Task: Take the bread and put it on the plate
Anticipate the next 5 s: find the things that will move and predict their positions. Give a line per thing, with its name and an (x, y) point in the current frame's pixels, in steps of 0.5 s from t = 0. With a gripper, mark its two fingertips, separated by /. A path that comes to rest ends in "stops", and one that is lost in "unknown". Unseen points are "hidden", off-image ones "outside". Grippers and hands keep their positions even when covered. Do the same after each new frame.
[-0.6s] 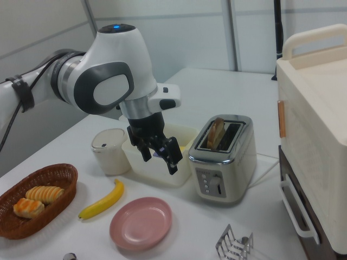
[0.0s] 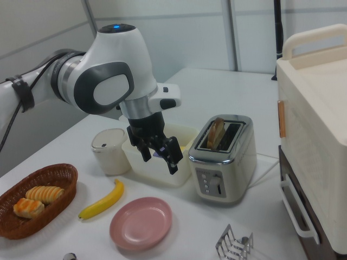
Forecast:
slice of toast: (216, 141) (216, 141) (216, 141) (216, 139) (215, 137) (215, 135) (204, 134) (187, 134) (159, 155) (127, 187) (108, 208)
gripper: (174, 172)/(150, 160) (190, 151)/(165, 143) (208, 139)/(187, 131) (215, 133)/(196, 125) (216, 130)/(203, 125) (213, 128)/(211, 127) (211, 100)/(209, 100) (188, 94)/(187, 93) (161, 149)/(159, 147) (126, 182)/(124, 180) (121, 193)/(119, 192)

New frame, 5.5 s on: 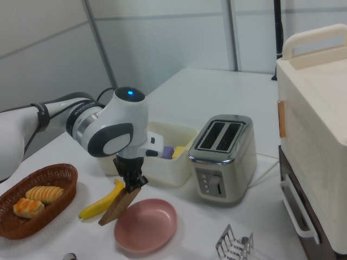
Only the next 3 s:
slice of toast: (119, 206) (123, 205) (127, 204) (128, 207) (130, 212) (138, 219) (145, 226)
gripper: (131, 191)/(129, 190) (130, 180)/(128, 179) (136, 183)/(135, 182) (141, 194)/(140, 192) (148, 200)/(133, 186) (154, 197)/(134, 181) (163, 173)/(143, 163)

